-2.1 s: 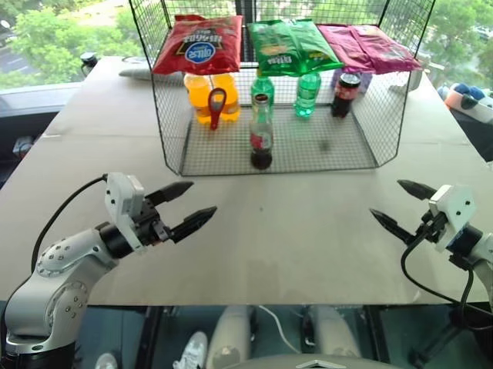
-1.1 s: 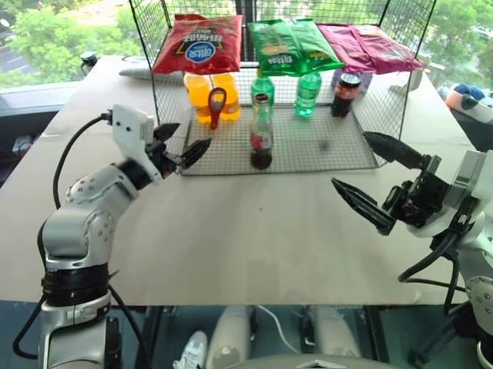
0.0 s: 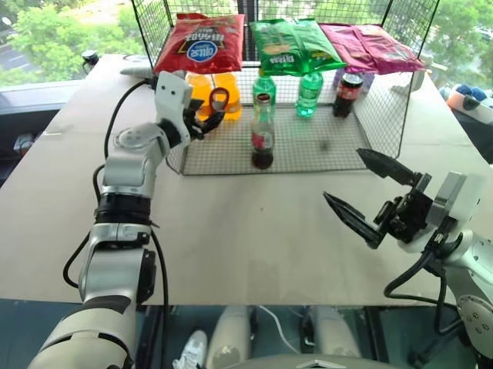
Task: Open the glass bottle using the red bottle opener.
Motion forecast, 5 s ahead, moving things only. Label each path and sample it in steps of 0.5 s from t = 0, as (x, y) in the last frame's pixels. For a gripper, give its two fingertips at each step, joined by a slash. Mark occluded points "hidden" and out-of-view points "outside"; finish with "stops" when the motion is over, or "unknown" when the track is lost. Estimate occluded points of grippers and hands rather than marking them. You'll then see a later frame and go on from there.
red bottle opener: (218, 107) (221, 103) (216, 113) (223, 135) (260, 158) (270, 174) (273, 185) (283, 185) (328, 147) (345, 143) (341, 145)
left gripper: (203, 101)/(225, 112) (218, 101)/(224, 105) (215, 112)/(220, 115) (222, 134)/(228, 136) (259, 156)/(263, 160) (269, 171)/(273, 175) (271, 178)/(274, 187) (258, 156)/(262, 182) (227, 113)/(255, 128) (243, 111)/(270, 129) (255, 109)/(279, 126)
right gripper: (357, 150)/(323, 192) (358, 149)/(323, 191) (353, 153)/(319, 190) (331, 164)/(305, 194) (293, 175)/(279, 205) (282, 185)/(272, 209) (275, 196)/(271, 205) (286, 195)/(281, 203) (330, 154)/(324, 160) (349, 148)/(344, 153) (346, 150)/(341, 155)

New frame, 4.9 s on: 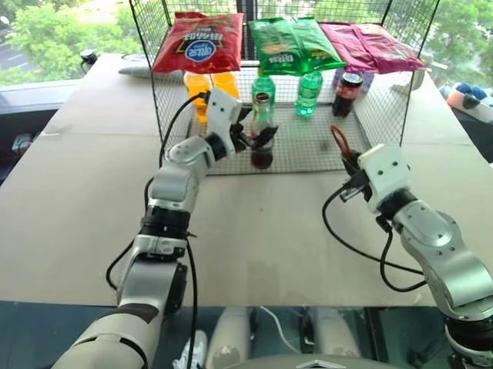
red bottle opener: (342, 145) (340, 143) (341, 140) (345, 130) (331, 136) (316, 143) (312, 147) (317, 148) (321, 147) (326, 144) (331, 138)
glass cola bottle: (261, 135) (265, 134) (269, 134) (281, 154) (284, 164) (286, 174) (289, 178) (292, 179) stops
red bottle cap: (261, 98) (266, 96) (268, 95) (283, 113) (289, 125) (296, 137) (300, 143) (305, 144) (307, 145) (310, 147) (313, 147)
left gripper: (252, 108)/(278, 127) (263, 111)/(281, 121) (266, 110)/(284, 122) (282, 129)/(298, 143) (287, 138)/(302, 153) (293, 147)/(306, 163) (297, 150)/(308, 165) (301, 152)/(311, 168) (302, 153)/(313, 169) (305, 154)/(316, 170) (306, 153)/(317, 170)
right gripper: (347, 151)/(342, 155) (344, 148)/(340, 152) (346, 145)/(342, 149) (351, 135)/(346, 139) (339, 139)/(334, 144) (327, 143)/(322, 148) (324, 144)/(319, 150) (329, 143)/(324, 150) (333, 140)/(329, 148) (339, 136)/(335, 144) (344, 131)/(340, 140)

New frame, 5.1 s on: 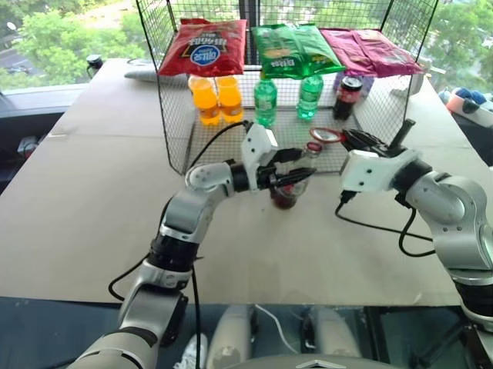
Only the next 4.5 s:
red bottle opener: (332, 137) (337, 148) (336, 156) (340, 164) (340, 158) (340, 151) (327, 190) (326, 207) (322, 210) (321, 210)
glass cola bottle: (294, 179) (293, 179) (293, 179) (293, 179) (292, 180) (292, 180) (287, 180) stops
red bottle cap: (313, 147) (311, 145) (310, 146) (306, 149) (290, 159) (274, 168) stops
left gripper: (306, 152)/(317, 170) (303, 152)/(315, 168) (303, 152)/(314, 169) (303, 152)/(313, 169) (302, 152)/(313, 169) (302, 152)/(313, 169) (294, 153)/(306, 169) (287, 155)/(301, 170) (281, 157)/(299, 180) (279, 158)/(298, 186)
right gripper: (344, 131)/(340, 139) (348, 146)/(344, 154) (347, 155)/(342, 162) (351, 161)/(347, 169) (350, 156)/(346, 164) (349, 151)/(344, 158) (324, 199)/(320, 202) (321, 213)/(318, 216) (326, 210)/(323, 214) (328, 202)/(324, 204)

